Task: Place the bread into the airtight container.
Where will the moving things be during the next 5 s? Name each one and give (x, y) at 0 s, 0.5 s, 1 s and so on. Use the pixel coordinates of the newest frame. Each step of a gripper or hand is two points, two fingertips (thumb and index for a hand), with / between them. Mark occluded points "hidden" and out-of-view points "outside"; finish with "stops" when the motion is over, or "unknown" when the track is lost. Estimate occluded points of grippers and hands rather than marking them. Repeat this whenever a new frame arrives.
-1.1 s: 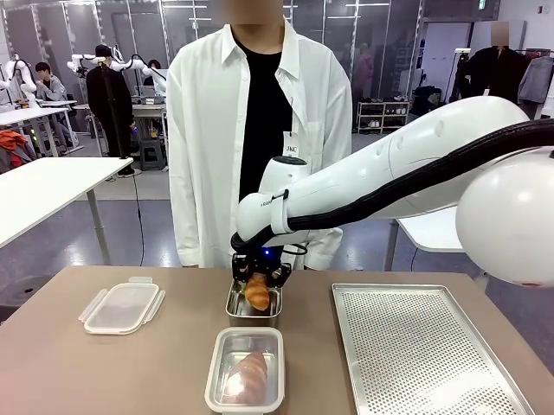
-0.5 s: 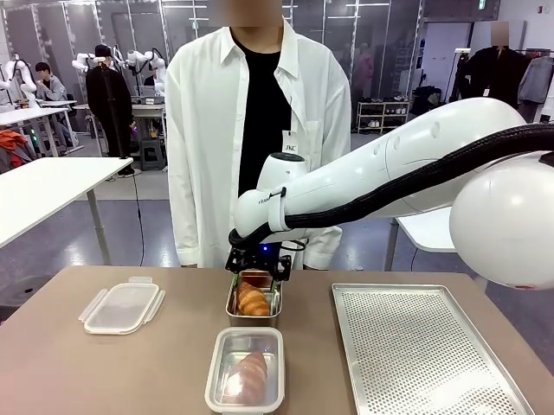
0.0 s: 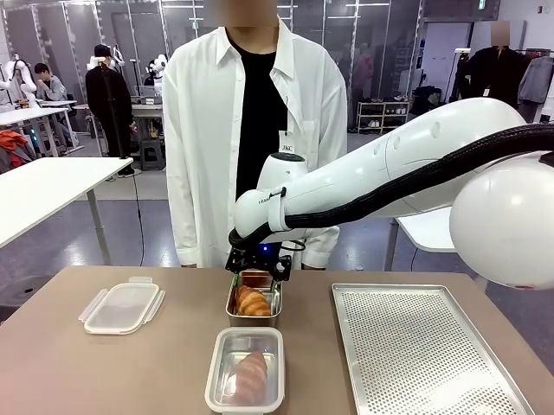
translucent plastic lid: (123, 306) (123, 306) (123, 306) (123, 306) (123, 306) (122, 305) (162, 300) (229, 294) (256, 291) stops
human hand on the left: outside outside outside outside (176, 263)/(171, 267) (167, 286)/(157, 288) (183, 296)/(170, 301) (219, 288)/(206, 298) (234, 286)/(220, 296) (235, 287)/(222, 297) (236, 292)/(227, 305)
human hand on the right: outside outside outside outside (274, 268)/(278, 276) (245, 253)/(246, 264) (241, 257)/(245, 270) (267, 280)/(279, 293) (279, 287)/(293, 301) (280, 285)/(290, 302) (269, 277)/(273, 289)
robot's right gripper: (270, 291)/(236, 284) (270, 291)/(236, 284) (270, 291)/(236, 284) (271, 279)/(237, 272) (315, 235)/(279, 232) (422, 196)/(387, 199) (493, 154)/(451, 155) (546, 140)/(493, 143) stops

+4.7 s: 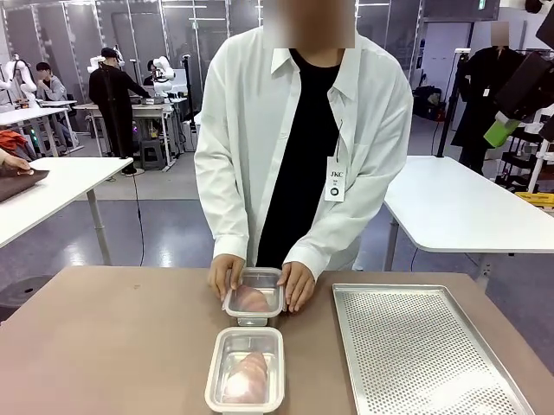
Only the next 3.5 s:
human hand on the left: (235, 288)/(224, 298) (236, 295)/(229, 310) (259, 306)/(251, 322) (246, 292)/(240, 310) (197, 249)/(198, 258) outside (258, 262)/(255, 271) (224, 260)/(219, 268)
human hand on the right: (280, 284)/(287, 303) (261, 272)/(263, 280) (261, 268)/(258, 280) (274, 260)/(274, 272) (336, 240)/(342, 250) (338, 246)/(330, 251) (283, 265)/(287, 272) (348, 267)/(353, 275)

